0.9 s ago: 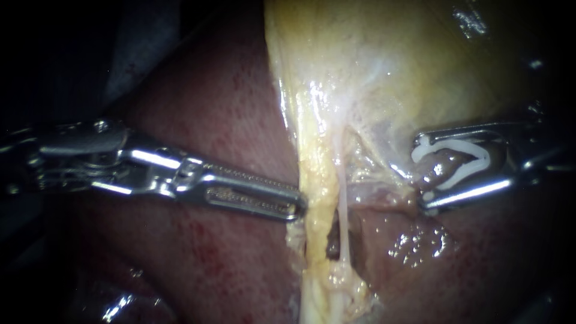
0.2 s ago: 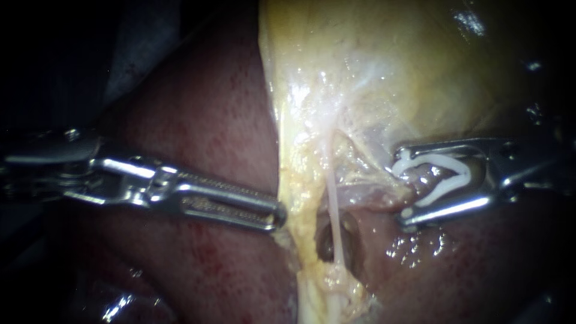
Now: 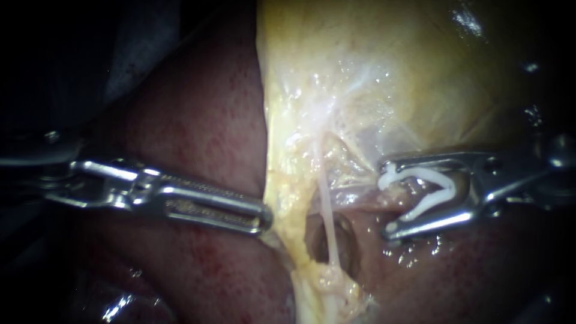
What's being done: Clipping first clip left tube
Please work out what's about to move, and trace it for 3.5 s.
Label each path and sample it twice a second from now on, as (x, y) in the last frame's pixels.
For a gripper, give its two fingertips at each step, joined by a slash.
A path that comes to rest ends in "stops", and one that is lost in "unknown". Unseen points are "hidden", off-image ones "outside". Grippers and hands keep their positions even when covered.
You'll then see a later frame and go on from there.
white surgical clip: (419, 196) (378, 238) (337, 263) (316, 268) (294, 274) (291, 274) (292, 272) (295, 270)
right gripper: (380, 167)/(384, 238) (346, 208)/(342, 280) (306, 236)/(301, 302) (286, 244)/(282, 305) (266, 252)/(263, 309) (263, 267)/(261, 296) (263, 275)/(261, 287) (265, 272)/(264, 284)

